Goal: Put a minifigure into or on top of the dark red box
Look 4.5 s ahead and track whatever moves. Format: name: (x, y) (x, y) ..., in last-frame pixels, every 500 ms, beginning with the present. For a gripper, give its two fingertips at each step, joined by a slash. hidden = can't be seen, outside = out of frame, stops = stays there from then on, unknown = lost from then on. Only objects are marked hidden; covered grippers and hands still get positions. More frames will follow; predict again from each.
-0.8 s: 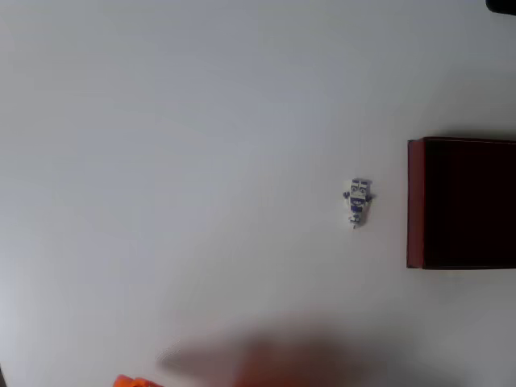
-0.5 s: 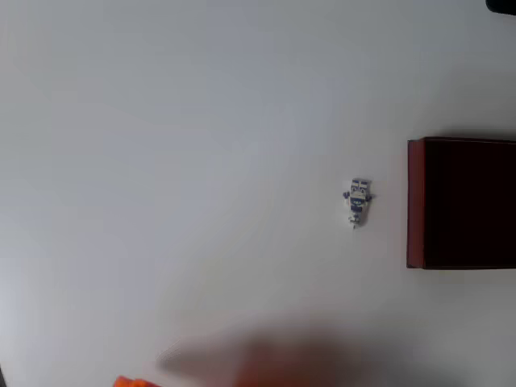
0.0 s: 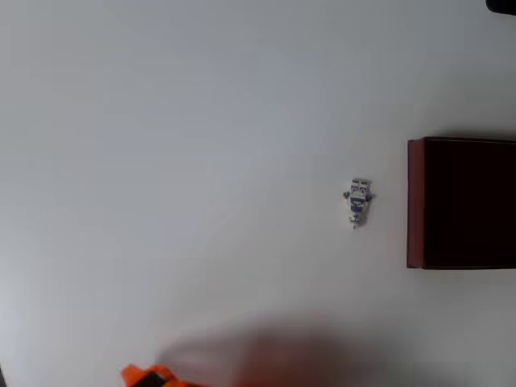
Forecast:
white and blue minifigure: (358, 202) (358, 202) (358, 202) (358, 202) hidden hidden hidden hidden (435, 179) (458, 200)
orange gripper: outside (186, 312)/(174, 330) (322, 286)/(295, 284) (367, 238)/(334, 232) (374, 221)/(340, 216) (381, 204)/(347, 199) (375, 200)/(349, 196) (398, 192)/(379, 183) (450, 188)/(432, 172) (471, 208)/(456, 191)

